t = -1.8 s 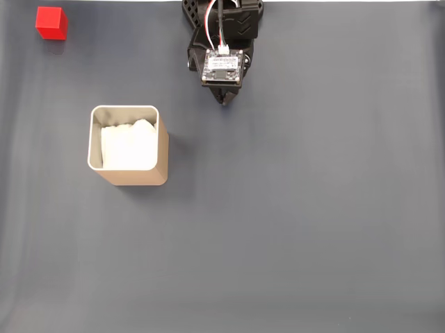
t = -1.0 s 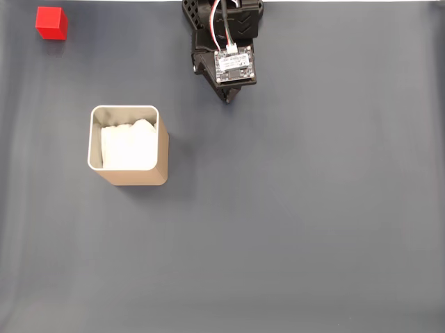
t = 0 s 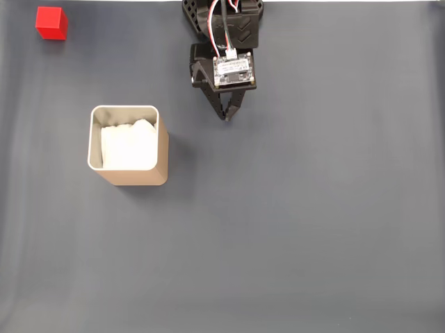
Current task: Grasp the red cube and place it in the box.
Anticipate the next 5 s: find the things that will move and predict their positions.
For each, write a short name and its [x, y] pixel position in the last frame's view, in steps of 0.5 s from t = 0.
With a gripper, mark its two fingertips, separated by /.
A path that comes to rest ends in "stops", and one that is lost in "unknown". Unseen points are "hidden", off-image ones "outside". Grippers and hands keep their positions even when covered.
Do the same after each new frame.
black robot gripper: [223, 119]/[227, 120] [190, 119]/[194, 121] [157, 119]/[161, 122] [114, 105]/[118, 109] [65, 71]/[68, 75] [51, 45]/[52, 49] [38, 18]/[36, 22] outside outside outside [40, 0]/[40, 21]

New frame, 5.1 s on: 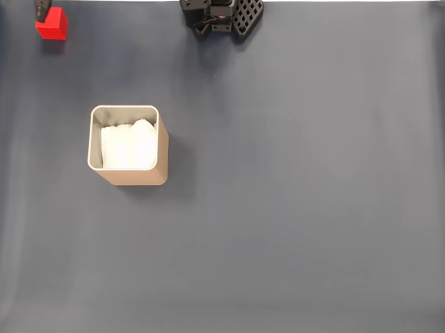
black robot gripper: [40, 0]/[40, 21] [42, 0]/[40, 28] [43, 0]/[39, 35] [44, 0]/[37, 40] [44, 0]/[33, 39] [43, 0]/[28, 38] [44, 0]/[25, 35] [47, 0]/[26, 31] [51, 1]/[32, 36] [56, 3]/[40, 42] [58, 7]/[39, 48]

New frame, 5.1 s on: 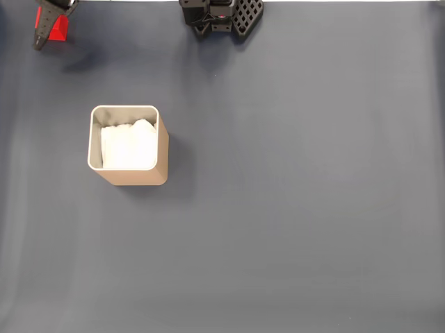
red cube: [52, 24] [52, 24] [53, 24] [53, 25] [53, 25] [52, 25] [53, 25] [52, 25] [47, 30] [45, 44] [63, 69]
black robot gripper: [57, 8]/[37, 49] [57, 10]/[38, 52] [56, 12]/[34, 54] [56, 13]/[35, 56] [54, 13]/[38, 46] [53, 14]/[41, 36] [54, 14]/[43, 36] [51, 14]/[43, 37] [44, 20]/[40, 45] [41, 34]/[42, 62] [53, 56]/[66, 87]

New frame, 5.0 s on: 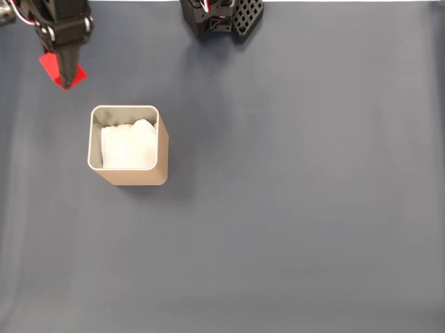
red cube: [63, 69] [97, 89] [117, 108] [120, 115] [122, 121] [120, 124] [126, 144] stops
black robot gripper: [53, 56]/[66, 87] [80, 82]/[108, 110] [98, 103]/[131, 126] [101, 110]/[135, 133] [104, 117]/[138, 139] [102, 119]/[135, 142] [95, 122]/[142, 151] [87, 122]/[143, 154] [83, 122]/[135, 153] [84, 119]/[113, 140] [92, 109]/[100, 116]

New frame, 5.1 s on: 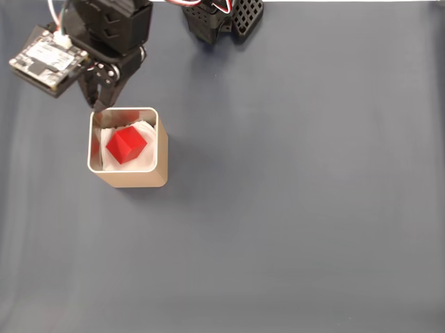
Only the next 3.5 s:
black robot gripper: [93, 107]/[97, 111] [144, 104]/[149, 107] [188, 101]/[193, 103] [206, 102]/[211, 104] [212, 103]/[216, 105] [217, 102]/[221, 104] [222, 102]/[226, 103] [223, 102]/[227, 103]

